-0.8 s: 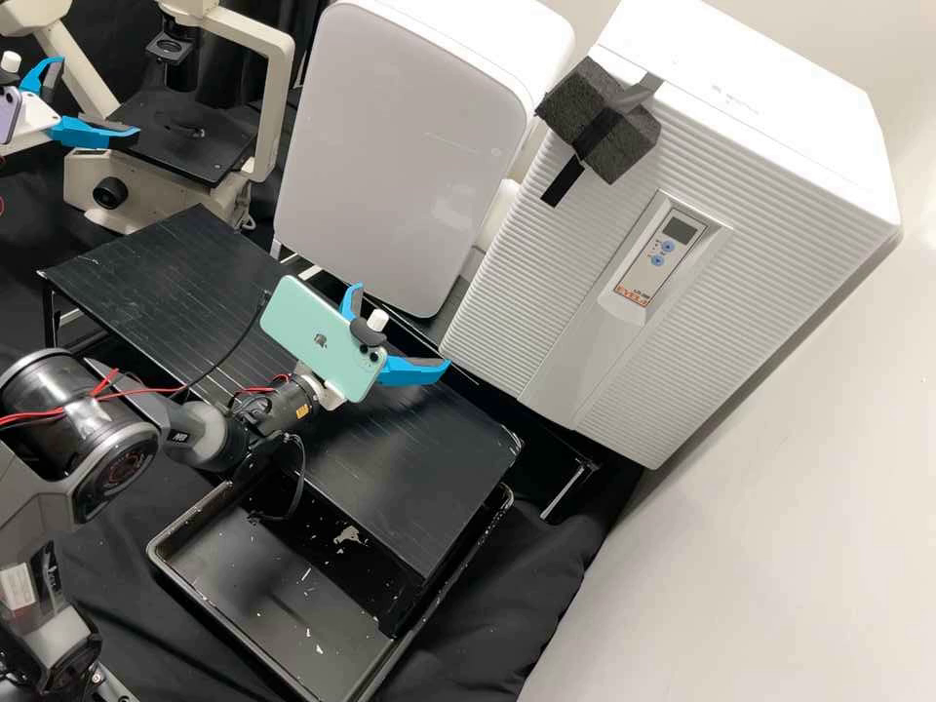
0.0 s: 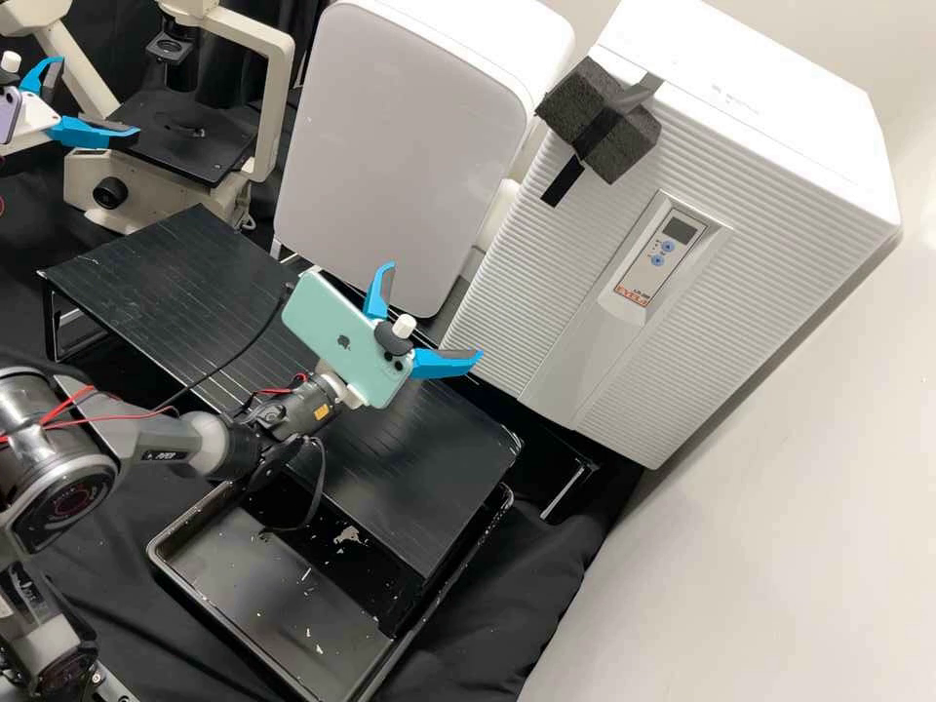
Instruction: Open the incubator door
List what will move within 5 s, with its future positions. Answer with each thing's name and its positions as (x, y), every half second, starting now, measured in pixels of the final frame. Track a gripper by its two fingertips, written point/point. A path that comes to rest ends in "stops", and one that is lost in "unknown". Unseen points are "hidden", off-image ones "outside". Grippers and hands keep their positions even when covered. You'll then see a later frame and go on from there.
right gripper: (393, 263)/(483, 352) (453, 221)/(548, 323) (478, 205)/(567, 306) (490, 211)/(567, 300) (501, 217)/(566, 294) (497, 204)/(562, 280) (489, 187)/(556, 264) (492, 184)/(554, 256) (512, 200)/(556, 260) (512, 202)/(556, 253) (510, 203)/(551, 252)

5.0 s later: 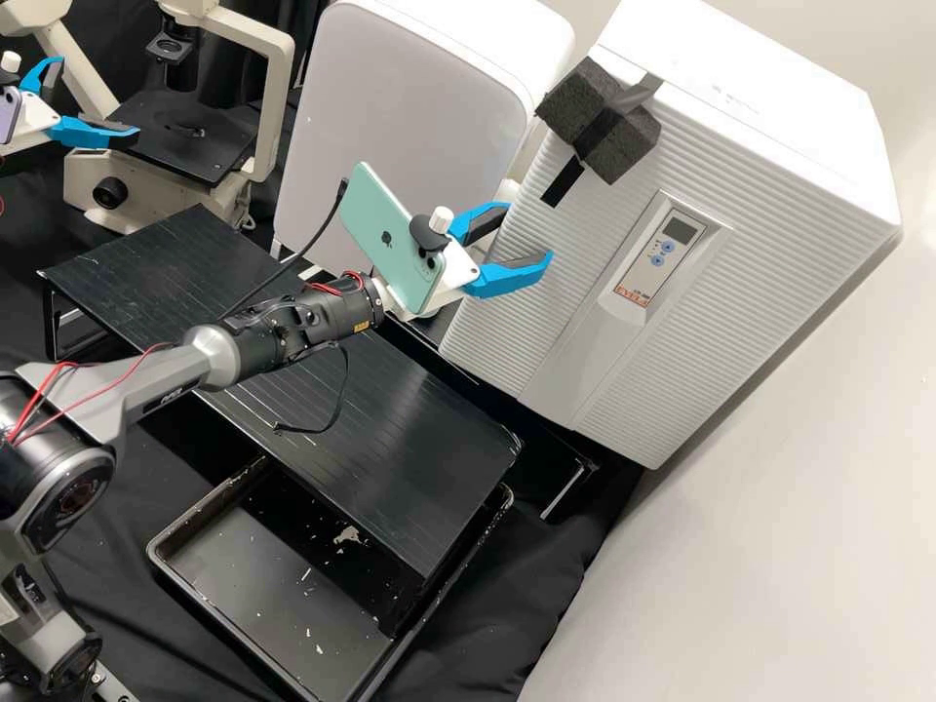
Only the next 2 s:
white ribbed incubator door: (646, 273) (646, 286) (646, 298) (654, 318) (690, 373)
right gripper: (510, 203)/(551, 252) (508, 235)/(539, 275) (505, 266)/(527, 299) (501, 302)/(514, 326) (491, 359)/(496, 370)

